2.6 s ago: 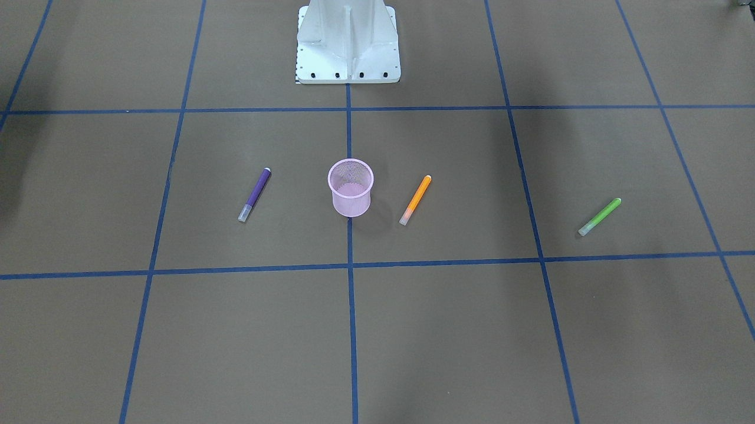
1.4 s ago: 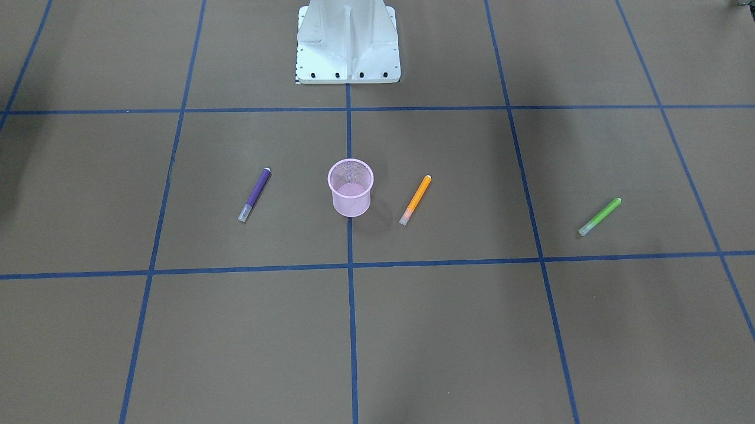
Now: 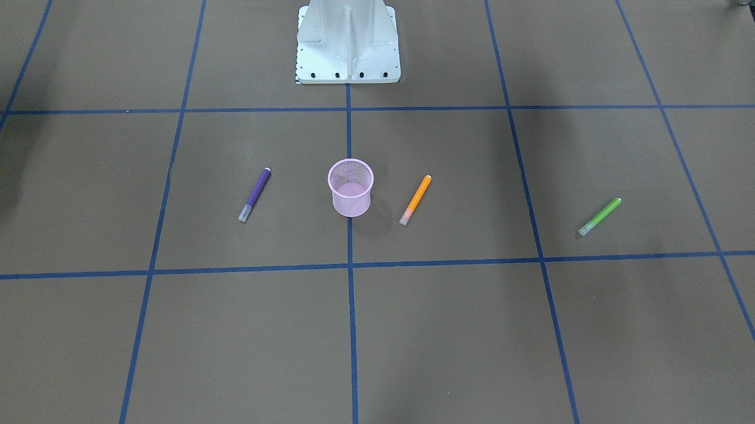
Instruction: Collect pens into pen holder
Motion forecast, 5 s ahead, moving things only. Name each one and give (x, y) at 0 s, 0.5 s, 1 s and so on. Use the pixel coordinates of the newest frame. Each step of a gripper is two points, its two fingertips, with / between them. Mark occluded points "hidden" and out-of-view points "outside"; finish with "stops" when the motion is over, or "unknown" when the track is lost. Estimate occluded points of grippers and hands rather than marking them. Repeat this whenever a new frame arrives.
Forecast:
yellow highlighter pen: hidden hidden hidden hidden hidden (96, 203) (199, 192) (286, 183) (301, 182) (317, 180) (334, 182)
robot's left gripper: outside outside outside outside (739, 158)/(697, 144) (666, 181)/(623, 166) (636, 194)/(594, 175) (649, 205)/(609, 182) stops
robot's right gripper: outside outside outside outside outside (100, 213)/(92, 212) (208, 207)/(201, 205) (293, 188)/(286, 186) (311, 182)/(304, 180) (323, 180)/(315, 178) (328, 185)/(320, 183)

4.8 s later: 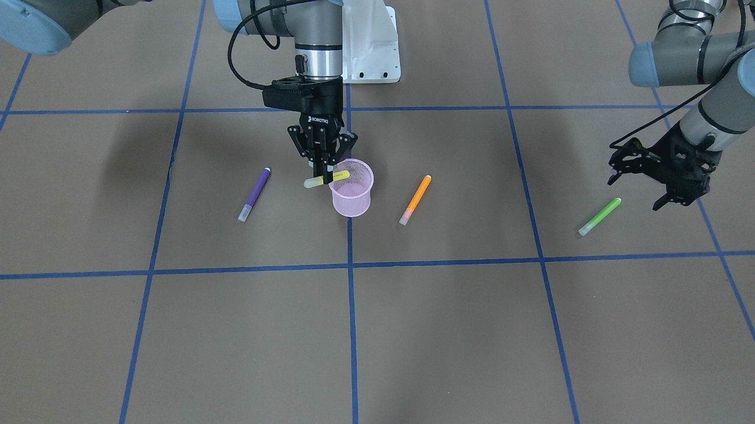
yellow highlighter pen: (327, 179) (347, 186) stops
green highlighter pen: (599, 217) (599, 217) (599, 217) (599, 217) (599, 217) (599, 217) (599, 217) (599, 217) (598, 219) (597, 221) (567, 215)
robot's left gripper: (652, 207)/(611, 184) (653, 209)/(612, 186) (652, 210)/(612, 188) (623, 217)/(590, 197) (603, 222)/(579, 200) (605, 229)/(586, 209) (602, 235)/(585, 217) (601, 234)/(587, 219) (597, 230)/(590, 223) (602, 229)/(596, 223) (579, 223)/(572, 217)
robot's right gripper: (326, 183)/(319, 182) (334, 186)/(319, 182) (347, 170)/(307, 163) (296, 176)/(254, 168) (251, 182)/(208, 173) (234, 181)/(190, 172) (232, 180)/(188, 171) (232, 179)/(188, 170) (233, 178)/(188, 170) (233, 179)/(188, 170) (224, 183)/(180, 174)

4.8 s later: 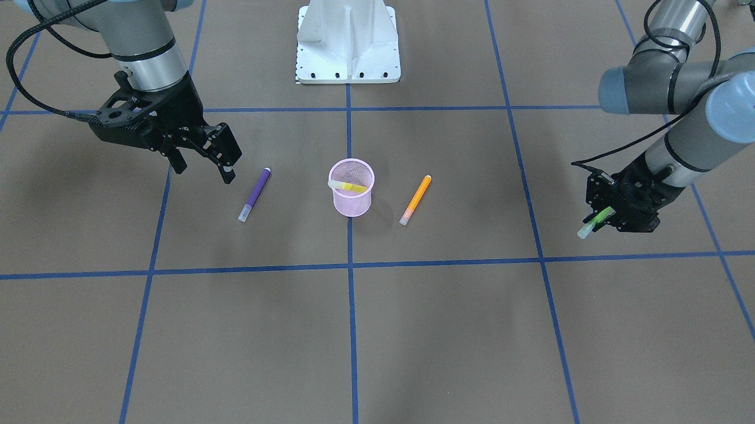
green highlighter pen: (597, 223) (512, 200) (430, 180) (366, 167) (356, 170) (346, 173) (343, 176) (343, 180) stops
robot's left gripper: (593, 228)/(586, 222) (525, 206)/(519, 200) (414, 185)/(409, 178) (343, 171)/(337, 165) (334, 179)/(328, 173) (336, 178)/(331, 172) (339, 179)/(327, 166) (363, 179)/(345, 161) (431, 194)/(413, 181) (480, 212)/(461, 200) (491, 211)/(472, 198)
robot's right gripper: (229, 181)/(185, 172) (208, 189)/(163, 179) (182, 196)/(136, 186) (178, 198)/(132, 187) (179, 198)/(132, 188) (180, 198)/(134, 188) (181, 199)/(135, 188) (184, 198)/(138, 188) (224, 191)/(181, 181) (253, 213)/(214, 201) (265, 216)/(234, 203)

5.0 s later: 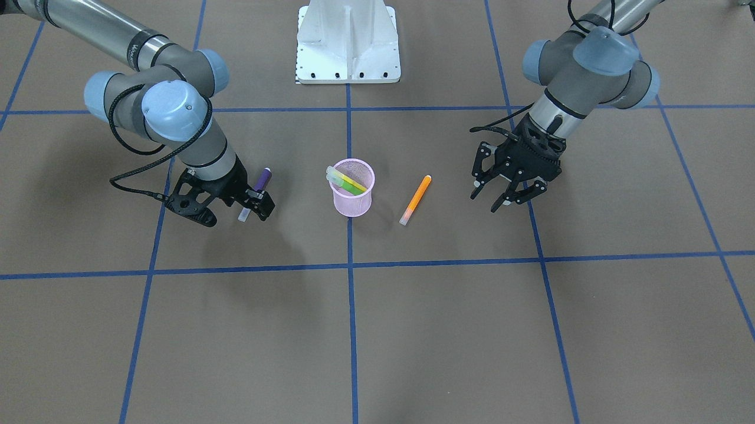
purple highlighter pen: (255, 194) (255, 194) (255, 194) (255, 194) (255, 194) (256, 194) (256, 191) (264, 192) (275, 195) (299, 189) (324, 182)
robot's left gripper: (491, 211)/(472, 199) (499, 211)/(463, 189) (500, 210)/(461, 187) (500, 210)/(461, 187) (501, 209)/(462, 186) (502, 209)/(463, 186) (494, 208)/(455, 185) (467, 200)/(429, 179) (451, 193)/(413, 173) (456, 193)/(418, 173) (458, 193)/(421, 173)
robot's right gripper: (264, 216)/(233, 203) (266, 206)/(238, 195) (263, 203)/(238, 193) (264, 201)/(242, 192) (260, 200)/(246, 195) (258, 199)/(251, 196) (260, 195)/(253, 192) (257, 196)/(250, 194) (280, 202)/(272, 199) (322, 198)/(314, 196) (336, 186)/(328, 184)

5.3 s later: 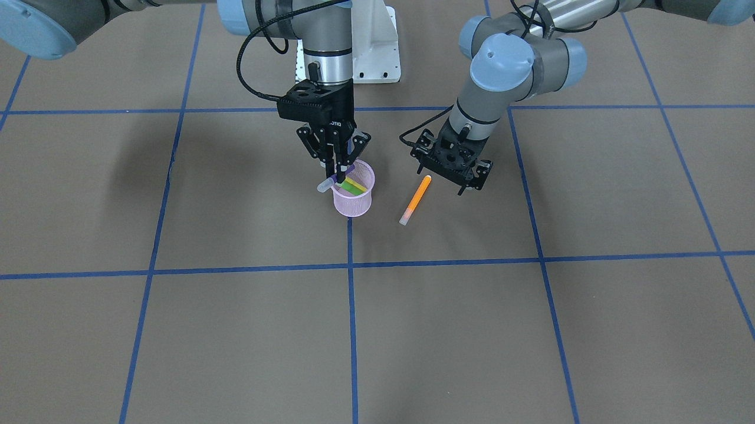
purple highlighter pen: (336, 179) (342, 185) (348, 191) stops
robot's left gripper: (458, 193)/(421, 173) (456, 193)/(419, 173) (442, 191)/(407, 171) (431, 205)/(400, 186) (434, 209)/(405, 193) (430, 207)/(401, 192) (422, 215)/(398, 202) (421, 215)/(400, 203) stops
robot's right gripper: (340, 182)/(331, 180) (345, 179)/(336, 178) (349, 171)/(308, 165) (292, 169)/(247, 163) (259, 176)/(213, 169) (252, 179)/(207, 171) (242, 180)/(198, 171) (236, 180)/(191, 171) stops

